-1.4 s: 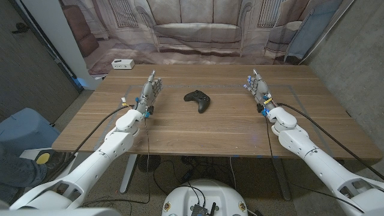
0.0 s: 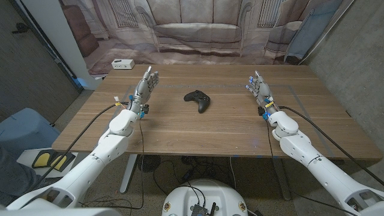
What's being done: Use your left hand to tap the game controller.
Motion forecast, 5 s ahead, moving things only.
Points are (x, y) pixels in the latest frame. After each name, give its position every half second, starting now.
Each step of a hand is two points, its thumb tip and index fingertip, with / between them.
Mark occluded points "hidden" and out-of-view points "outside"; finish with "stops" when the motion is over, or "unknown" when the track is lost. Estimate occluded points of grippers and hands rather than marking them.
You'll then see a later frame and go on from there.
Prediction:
left robot hand: (150, 67)/(157, 73) (152, 66)/(159, 71) (154, 65)/(161, 69) (157, 65)/(162, 68) (161, 66)/(163, 67) (166, 67)/(163, 67) (170, 68)/(167, 67) (173, 68)/(168, 67) (177, 68)/(170, 66) (180, 67)/(173, 66) (183, 68)/(175, 67)
right robot hand: (256, 71)/(251, 78) (258, 72)/(253, 79) (259, 73)/(254, 80) (261, 74)/(256, 81) (261, 74)/(256, 81) (262, 75)/(257, 82) (263, 76)/(258, 83) stops

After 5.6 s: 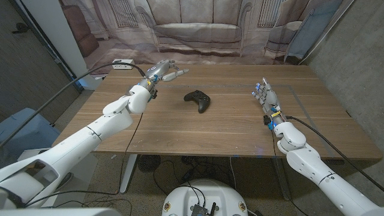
left robot hand: (188, 70)/(178, 69) (193, 73)/(181, 71) (196, 75)/(184, 73) (199, 77)/(187, 75) (200, 79)/(189, 77) (201, 82)/(191, 79) (202, 84)/(193, 82) (205, 86)/(195, 83) (206, 88)/(197, 84) stops

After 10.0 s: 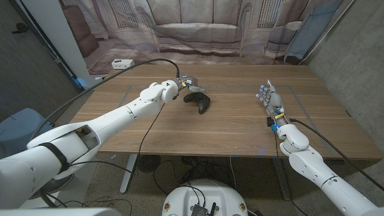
left robot hand: (205, 91)/(197, 89) (206, 91)/(197, 90) (206, 91)/(197, 90) (206, 91)/(197, 90) (205, 90)/(197, 89) (205, 89)/(196, 87) (205, 89)/(196, 84) (204, 88)/(197, 83) (204, 88)/(201, 80) stops

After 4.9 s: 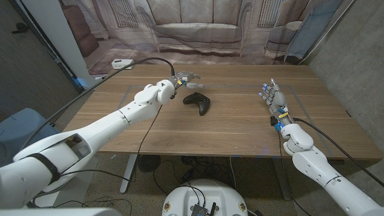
left robot hand: (204, 86)/(200, 77) (204, 84)/(197, 75) (204, 81)/(195, 73) (203, 79)/(193, 73) (202, 79)/(192, 73) (200, 78)/(192, 74) (197, 77)/(191, 75) (191, 74)/(187, 74) (184, 71)/(181, 72) (177, 69)/(177, 72) (170, 68)/(172, 72)
right robot hand: (272, 79)/(265, 85) (271, 78)/(264, 85) (271, 78)/(263, 84) (272, 77)/(264, 84) (272, 78)/(264, 84) (271, 79)/(263, 84) (270, 79)/(262, 84) (269, 79)/(262, 84) (268, 78)/(261, 83) (266, 77)/(258, 82) (263, 76)/(256, 81)

